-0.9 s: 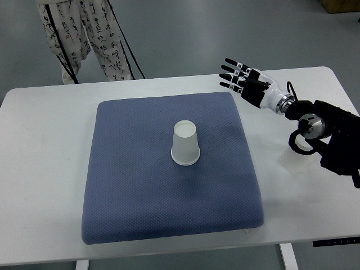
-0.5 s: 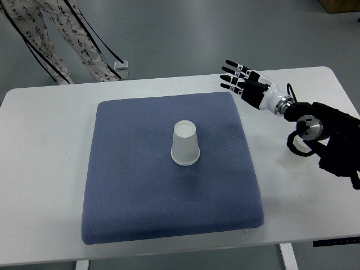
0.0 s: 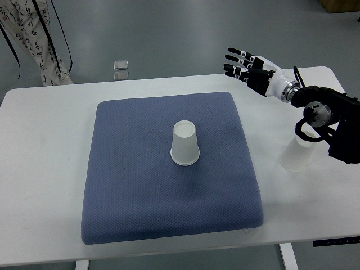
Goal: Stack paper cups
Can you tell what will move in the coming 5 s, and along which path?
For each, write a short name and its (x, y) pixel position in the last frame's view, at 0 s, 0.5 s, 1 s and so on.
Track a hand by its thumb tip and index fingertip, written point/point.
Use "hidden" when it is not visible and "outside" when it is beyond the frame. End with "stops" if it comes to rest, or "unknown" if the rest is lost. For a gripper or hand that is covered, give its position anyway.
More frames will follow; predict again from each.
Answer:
white paper cup: (298, 152) (298, 152) (298, 152) (298, 152) (298, 152) (298, 150) (277, 141) (242, 130) (207, 119) (193, 120) (184, 128)
black and white robot hand: (224, 69)/(228, 49) (240, 97)/(233, 66) (286, 134)/(261, 107) (303, 152)/(275, 126) (306, 158)/(282, 136) (305, 155)/(287, 139) (284, 146)/(267, 133) (249, 134)/(230, 122) (215, 122)/(194, 112) (202, 123)/(180, 113) (193, 131)/(171, 121)

